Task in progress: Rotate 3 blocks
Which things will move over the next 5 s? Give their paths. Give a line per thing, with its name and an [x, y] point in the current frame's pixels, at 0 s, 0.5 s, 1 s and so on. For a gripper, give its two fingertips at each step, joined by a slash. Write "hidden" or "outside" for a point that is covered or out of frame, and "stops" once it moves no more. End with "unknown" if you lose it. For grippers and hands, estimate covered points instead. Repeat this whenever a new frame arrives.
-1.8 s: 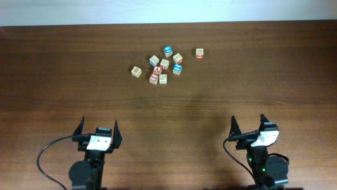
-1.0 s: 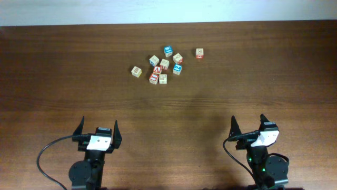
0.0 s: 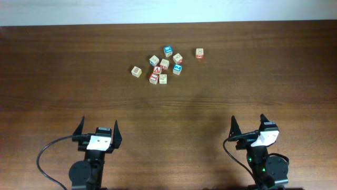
wooden block with blue 2 face: [177, 69] [177, 69] [177, 69] [177, 69] hidden [177, 106] stops
pale wooden letter I block: [163, 79] [163, 79] [163, 79] [163, 79] [163, 79] [163, 79] [163, 79] [173, 80] [188, 89] [186, 111] [186, 115]
robot's left gripper: [85, 118]/[114, 121] [83, 117]/[113, 121] [87, 59]/[117, 70] [114, 65]/[134, 68] stops
robot's right gripper: [234, 117]/[260, 115] [233, 117]/[260, 114] [214, 69]/[239, 65] [167, 61]/[184, 63] [176, 72]/[182, 73] [176, 110]/[184, 110] [160, 75]/[172, 76] [166, 81]/[173, 81] [190, 94]/[197, 93] [177, 116]/[189, 115] [187, 113]/[193, 113]

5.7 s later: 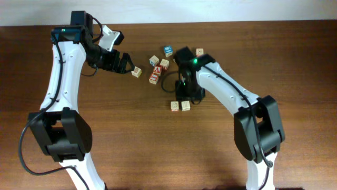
wooden block with blue 2 face: [175, 106] [175, 106] [175, 106] [175, 106] [175, 106] [175, 106] [174, 106] [172, 106] [169, 106] [167, 106] hidden
pale wooden letter I block: [186, 106] [186, 106] [186, 106] [186, 106] [186, 106] [186, 106] [185, 106] [181, 106] [178, 106] [175, 106] hidden
wooden block with red O face: [178, 59] [183, 65] [187, 73] [192, 84] [198, 101] [199, 106] [197, 106] [192, 106] [187, 106] [183, 106] hidden
robot's left gripper: [114, 65]/[134, 68] [114, 65]/[134, 68] [114, 65]/[134, 68] [114, 65]/[134, 68] [114, 65]/[134, 68] [114, 64]/[134, 68] [115, 64]/[134, 67] [114, 64]/[134, 67] [96, 55]/[121, 57] [97, 73]/[125, 68] [83, 94]/[113, 85]
robot's right gripper: [179, 100]/[190, 100] [175, 54]/[189, 50] [175, 61]/[181, 59] [192, 88]/[199, 87] [193, 106]/[206, 104] [230, 98]/[250, 96] [208, 110]/[209, 111] [199, 107]/[200, 107] [192, 107]/[194, 107] [172, 90]/[175, 90] [164, 115]/[164, 115]

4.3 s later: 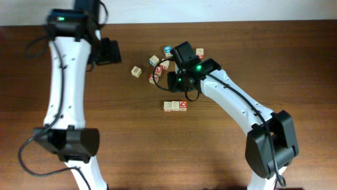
robot's left gripper: [82, 62]/[112, 56] [83, 96]/[113, 87] [84, 93]/[113, 83] [84, 93]/[113, 83] [84, 93]/[113, 83] [84, 93]/[113, 83] [145, 100]/[145, 100] [163, 104]/[163, 104] [165, 106]/[165, 106] [165, 105]/[165, 105] [151, 100]/[151, 100]
robot's right gripper: [174, 85]/[177, 85] [163, 113]/[163, 113] [165, 112]/[165, 112] [167, 92]/[167, 92] [167, 97]/[167, 97] [168, 98]/[168, 98] [196, 106]/[196, 106] [188, 108]/[188, 108] [189, 108]/[189, 108] [192, 110]/[193, 110] [183, 94]/[183, 94]

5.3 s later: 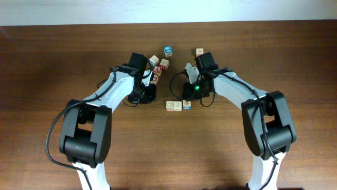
robot's left gripper: [151, 100]/[151, 100] [151, 100]/[151, 100] [151, 101]/[151, 101] [151, 101]/[151, 101] [151, 101]/[151, 101] [151, 101]/[151, 101] [139, 88]/[139, 88] [160, 98]/[160, 98] [160, 104]/[160, 104] [166, 105]/[166, 105] [166, 105]/[166, 105]
robot's right gripper: [183, 95]/[183, 95] [195, 97]/[195, 97] [190, 104]/[190, 104] [187, 92]/[188, 92] [183, 96]/[184, 96] [184, 90]/[185, 90] [216, 84]/[216, 84] [195, 98]/[195, 98] [192, 102]/[192, 102] stops

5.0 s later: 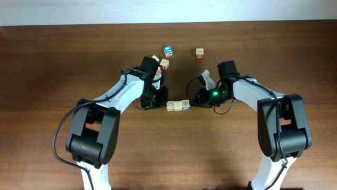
wooden block with red O face: [186, 105] [184, 105] [182, 104] [186, 105] [187, 108] [186, 112] [186, 112] [185, 112] hidden [186, 110] [186, 110]
robot's right gripper: [191, 103]/[191, 103] [188, 104]/[188, 104] [186, 102]/[186, 102] [186, 101]/[187, 101] [196, 103]/[196, 103] [191, 110]/[191, 110] [193, 116]/[193, 116] [188, 125]/[188, 125] [185, 119]/[185, 119] [195, 109]/[195, 109] [189, 110]/[189, 110]

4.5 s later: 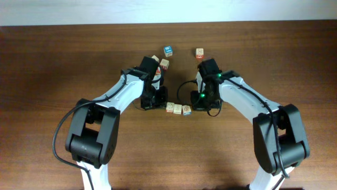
pale wooden letter I block: [177, 109] [177, 109] [177, 109] [177, 109] [176, 109] [173, 109] [171, 107] [169, 106] stops
wooden block with red O face: [186, 110] [186, 110] [185, 110] [185, 110] [183, 110] [181, 109] [178, 107] [175, 104] [170, 104] stops
robot's left gripper: [165, 105]/[165, 105] [165, 105]/[165, 105] [165, 105]/[165, 105] [165, 106]/[165, 106] [165, 107]/[165, 107] [162, 107]/[162, 107] [161, 107]/[161, 107] [159, 107]/[159, 107] [162, 109]/[162, 109] [137, 102]/[137, 102] [101, 79]/[110, 77]
robot's right gripper: [195, 108]/[195, 108] [189, 110]/[189, 110] [196, 108]/[196, 108] [190, 111]/[190, 111] [189, 112]/[189, 112] [186, 110]/[186, 110] [183, 105]/[183, 105] [179, 104]/[179, 104] [170, 101]/[170, 101] [169, 97]/[170, 97] [205, 79]/[230, 75]

